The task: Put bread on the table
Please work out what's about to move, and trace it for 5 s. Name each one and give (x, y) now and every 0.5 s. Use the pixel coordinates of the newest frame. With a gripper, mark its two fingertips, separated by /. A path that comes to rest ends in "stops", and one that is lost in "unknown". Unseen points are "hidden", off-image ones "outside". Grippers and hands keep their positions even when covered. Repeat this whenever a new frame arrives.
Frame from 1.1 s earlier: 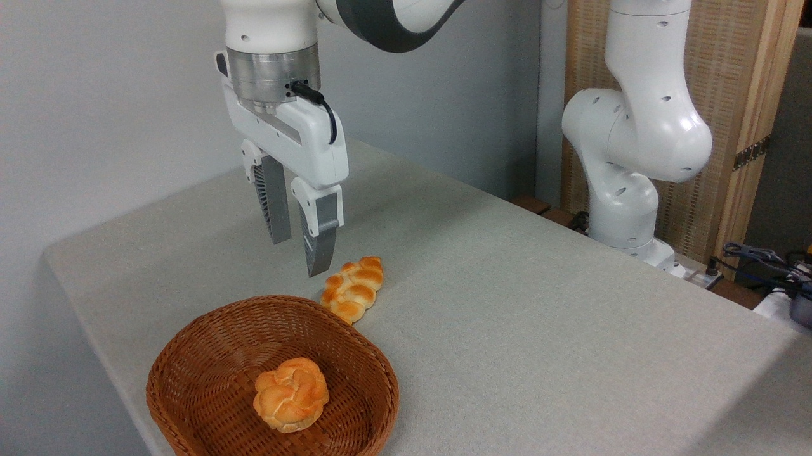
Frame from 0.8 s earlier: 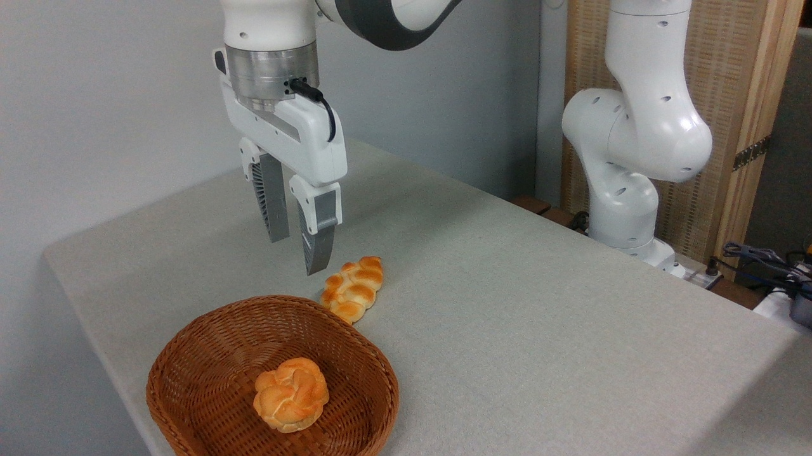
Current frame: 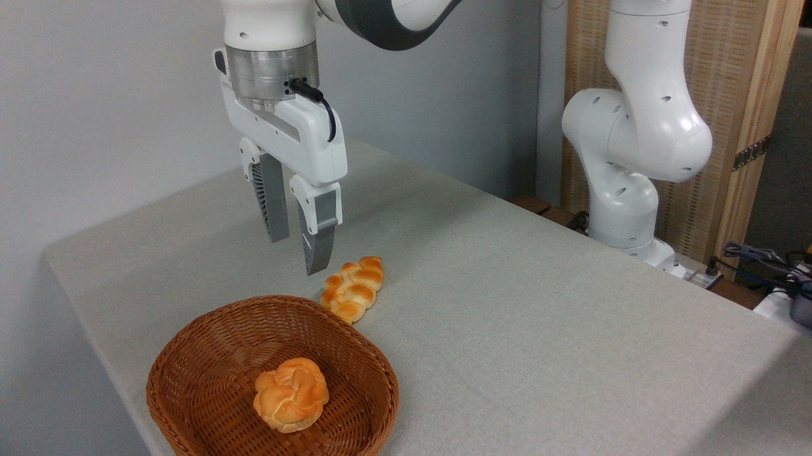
round knotted bread roll: (291, 394) (291, 394) (291, 394) (291, 394) (290, 394) (289, 395) (285, 394) (304, 358) (322, 322) (340, 286) (367, 290)
robot gripper: (279, 239)/(316, 272) (279, 239)/(316, 272) (275, 242)/(312, 275) (265, 297)/(307, 334) (273, 356)/(318, 394) (278, 379)/(321, 415) (278, 380)/(312, 415) (295, 341)/(327, 373) (313, 302)/(343, 330) (330, 263)/(358, 288) (357, 272)/(386, 295)

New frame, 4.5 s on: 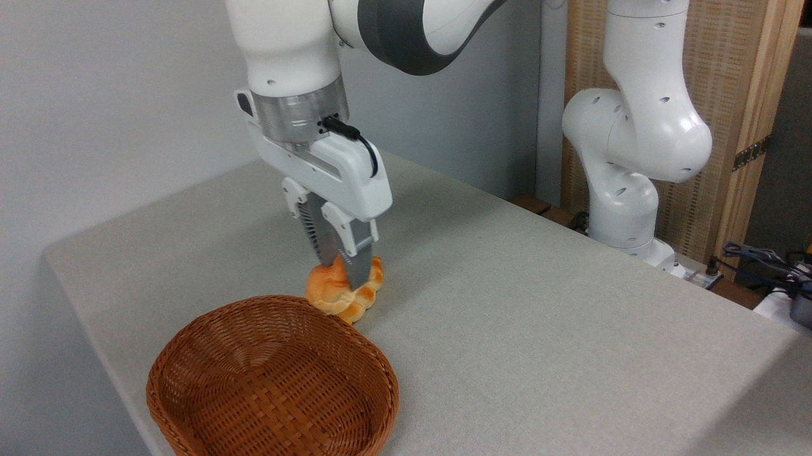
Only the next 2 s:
round knotted bread roll: (340, 286) (367, 290) (394, 301) (409, 313) (409, 313)
robot gripper: (330, 263)/(358, 288) (357, 272)/(386, 295) (369, 277)/(402, 302) (332, 272)/(371, 303) (287, 265)/(324, 299)

